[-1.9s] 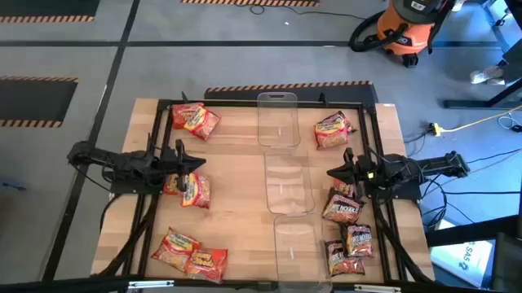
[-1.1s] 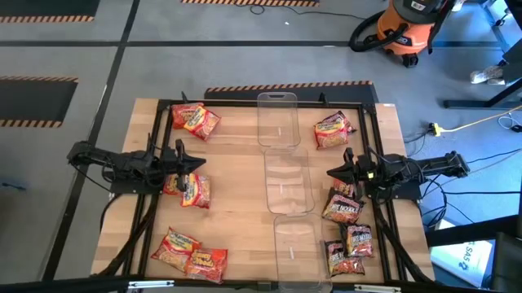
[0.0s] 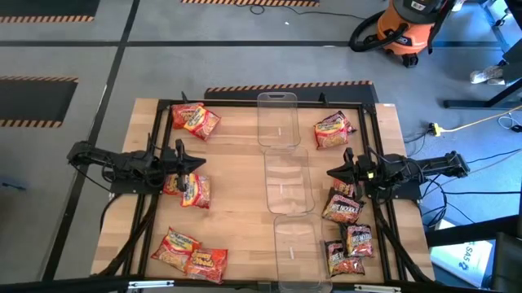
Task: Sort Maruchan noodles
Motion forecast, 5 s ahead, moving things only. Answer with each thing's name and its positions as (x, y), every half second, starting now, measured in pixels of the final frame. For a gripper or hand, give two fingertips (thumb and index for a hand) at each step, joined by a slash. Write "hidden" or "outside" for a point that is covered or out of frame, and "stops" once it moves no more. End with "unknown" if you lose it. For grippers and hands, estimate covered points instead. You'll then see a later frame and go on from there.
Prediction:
robot's left gripper: (206, 161)/(206, 162) (205, 159)/(205, 159) (201, 153)/(201, 153) (215, 153)/(215, 153) (215, 148)/(215, 148) (217, 139)/(218, 147) (226, 146)/(228, 154) (201, 173)/(207, 176) (182, 187)/(190, 188) (177, 186)/(186, 188) (186, 188)/(194, 189)

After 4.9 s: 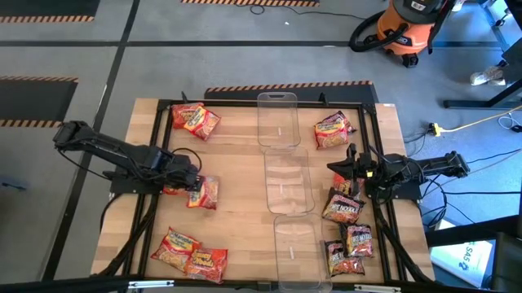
red and yellow noodle packet: (204, 192) (209, 193) (217, 193) (221, 193) (223, 194) (229, 198) (231, 196) (232, 194) (233, 189) (235, 185) (238, 183)
red-orange noodle packet: (175, 181) (180, 182) (189, 183) (194, 181) (198, 181) (206, 183) (212, 179) (216, 174) (216, 168) stops
robot's left gripper: (185, 187)/(194, 189) (194, 191)/(202, 192) (203, 192)/(210, 193) (210, 191)/(214, 192) (216, 193)/(216, 193) (222, 194)/(222, 194) (224, 191)/(224, 191) (224, 188)/(224, 188) (225, 184)/(225, 184) (227, 182)/(227, 182) (230, 179)/(230, 179)
robot's right gripper: (327, 166)/(327, 166) (327, 167)/(327, 167) (327, 167)/(327, 167) (327, 167)/(327, 167) (327, 168)/(327, 168) (327, 168)/(327, 168) (328, 166)/(328, 165) (318, 170)/(318, 159) (285, 175)/(288, 161) (256, 183)/(258, 169) (247, 187)/(248, 174)

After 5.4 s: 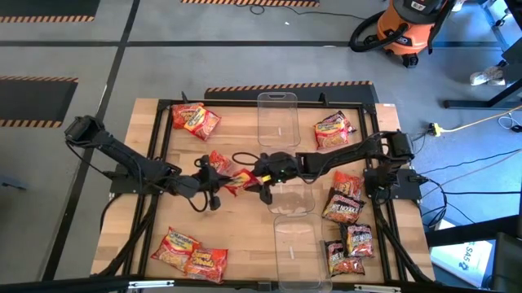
red and yellow noodle packet: (241, 181) (244, 179) (246, 171) (250, 161) (257, 158) (259, 153) (265, 127) (275, 101) (277, 98) (275, 104) (274, 108)
human hand: outside outside outside outside outside outside outside (250, 282)/(243, 267) (252, 277)/(245, 262) (256, 270)/(248, 254) (257, 266)/(250, 250)
robot's left gripper: (234, 179)/(234, 179) (236, 178)/(238, 183) (241, 171)/(243, 183) (249, 155)/(252, 167) (254, 159)/(255, 166) (254, 158)/(255, 163) (260, 129)/(261, 134) (274, 93)/(276, 98) (277, 99)/(277, 104) (276, 107)/(277, 111) (275, 108)/(276, 114)
robot's right gripper: (244, 188)/(245, 178) (247, 184)/(247, 179) (251, 184)/(251, 179) (256, 167)/(255, 162) (256, 167)/(255, 161) (269, 164)/(267, 153) (309, 155)/(310, 144) (313, 159)/(314, 149) stops

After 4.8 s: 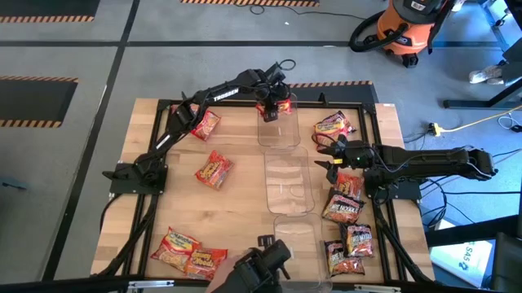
robot's left gripper: (276, 107)/(276, 112) (276, 108)/(277, 115) (274, 100)/(275, 108) (273, 98)/(274, 106) (272, 88)/(274, 97) (258, 86)/(262, 96) (230, 112)/(235, 120) (206, 115)/(213, 121) (204, 110)/(212, 116) (191, 100)/(203, 105) (191, 111)/(202, 114)

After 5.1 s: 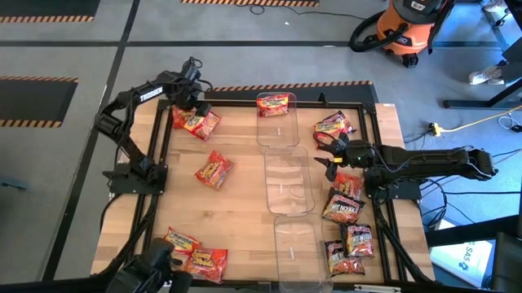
red and yellow noodle packet: (201, 123) (204, 125) (211, 128) (214, 128) (226, 114) (251, 102) (266, 89) (280, 97) (276, 107) (276, 111) (275, 113)
robot's left gripper: (192, 112)/(203, 116) (200, 122)/(210, 123) (209, 127)/(212, 128) (213, 125)/(213, 126) (223, 109)/(223, 109) (246, 98)/(246, 99) (265, 85)/(265, 85) (280, 98)/(280, 99) (275, 105)/(275, 105) stops

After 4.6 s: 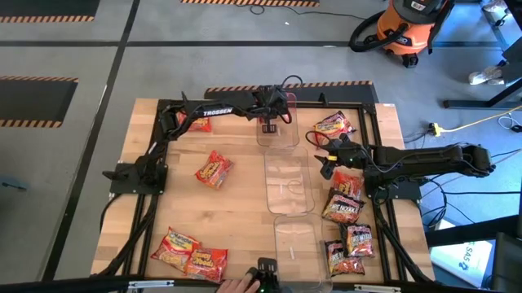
robot's left gripper: (275, 110)/(275, 110) (274, 106)/(274, 109) (274, 105)/(275, 110) (273, 107)/(275, 112) (245, 131)/(247, 136) (232, 161)/(234, 165) (223, 192)/(224, 197) (215, 201)/(217, 207) (210, 195)/(215, 204) (190, 219)/(193, 228) (184, 229)/(185, 237)
robot's right gripper: (314, 155)/(319, 148) (314, 155)/(319, 148) (314, 155)/(319, 148) (314, 154)/(318, 146) (314, 152)/(319, 144) (312, 153)/(316, 146) (310, 168)/(312, 160) stops

